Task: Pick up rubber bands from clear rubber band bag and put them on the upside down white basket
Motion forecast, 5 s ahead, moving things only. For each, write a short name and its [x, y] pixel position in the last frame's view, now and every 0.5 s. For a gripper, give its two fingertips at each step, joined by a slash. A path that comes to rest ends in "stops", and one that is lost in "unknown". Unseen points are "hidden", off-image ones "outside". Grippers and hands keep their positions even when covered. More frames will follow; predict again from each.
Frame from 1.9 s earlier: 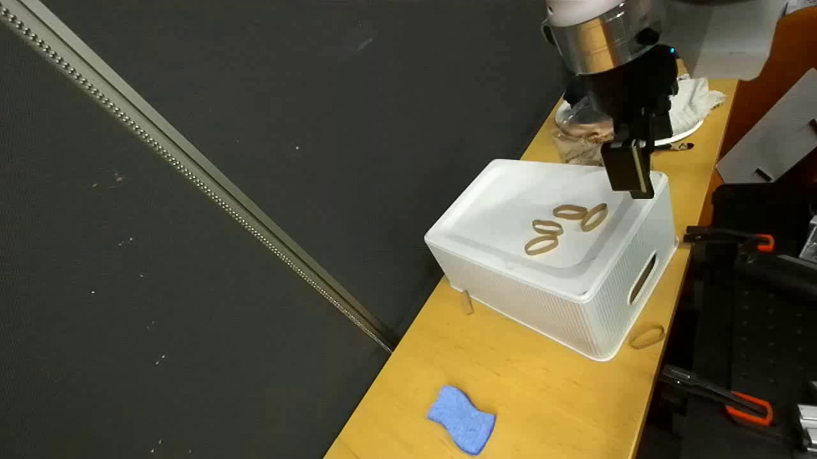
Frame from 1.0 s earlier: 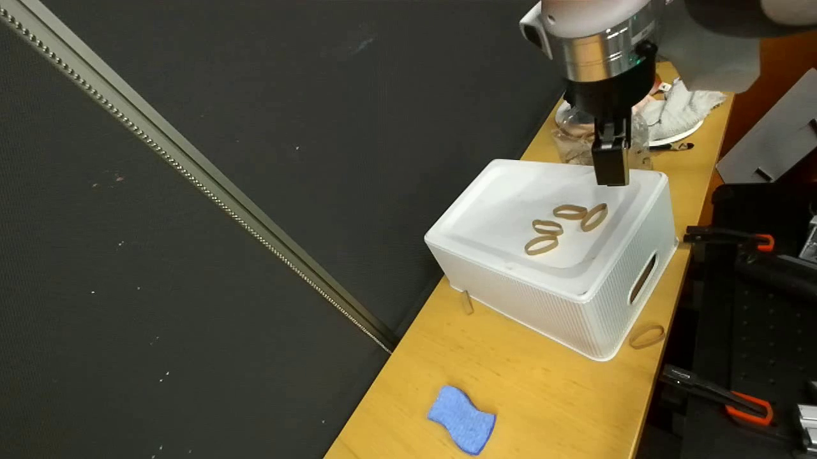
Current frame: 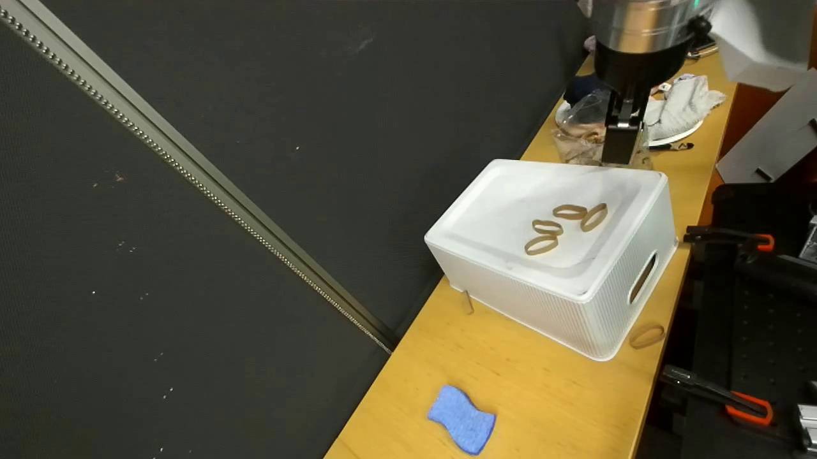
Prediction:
clear bag of rubber bands: [603, 138] [603, 138] [603, 138] [603, 138] [603, 138] [603, 138] [603, 139] [605, 139] [610, 144] [617, 146] [617, 146]
gripper: [627, 99]/[613, 158] [654, 65]/[637, 121] [652, 72]/[643, 109] [609, 80]/[607, 88] [585, 113]/[584, 113] [589, 136]/[589, 136] [609, 142]/[609, 143] [608, 134]/[606, 147] [613, 133]/[609, 165] [630, 134]/[623, 170] [632, 140]/[628, 163]

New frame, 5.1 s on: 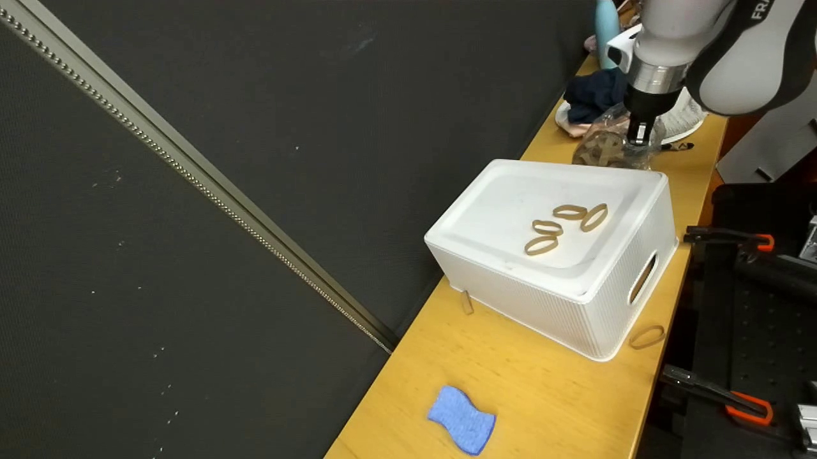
clear bag of rubber bands: [617, 145] [617, 144] [628, 140] [647, 139] [640, 135] stops
clump of tan rubber bands: [605, 153] [606, 152] [618, 149] [635, 146] [630, 143] [631, 147] [631, 149] [630, 150] [631, 142] [633, 131] [636, 120]
gripper: [631, 141]/[628, 159] [628, 145]/[628, 147] [641, 128]/[641, 130] [662, 123]/[661, 125] [644, 116]/[644, 118] [640, 106]/[635, 128] [641, 110]/[631, 146] [631, 127]/[622, 155] [635, 137]/[629, 156] [631, 137]/[630, 139] [629, 117]/[628, 119]

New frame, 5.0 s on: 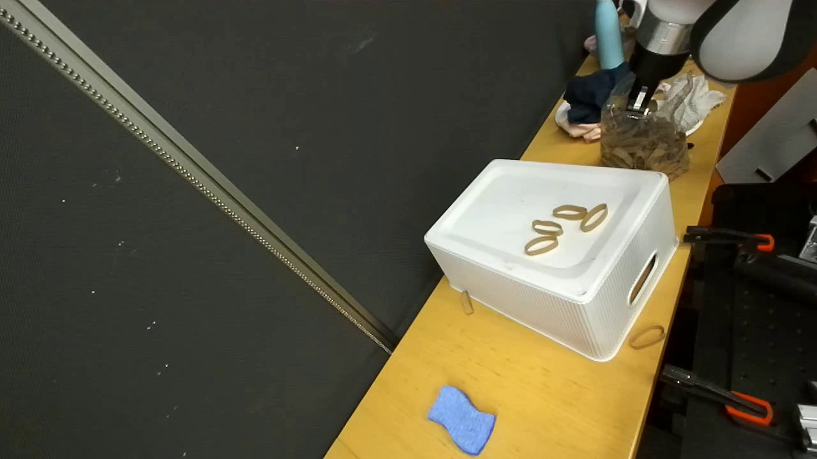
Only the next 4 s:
clump of tan rubber bands: [636, 120] [640, 104] [630, 82] [616, 59] [595, 33] [537, 84] [510, 142] [519, 179] [532, 200]
gripper: [629, 117]/[628, 119] [635, 105]/[635, 107] [632, 91]/[631, 93] [619, 70]/[618, 72] [598, 38]/[597, 40] [537, 82]/[537, 84] [508, 151]/[508, 153] [519, 176]/[519, 179] [521, 167]/[523, 188]

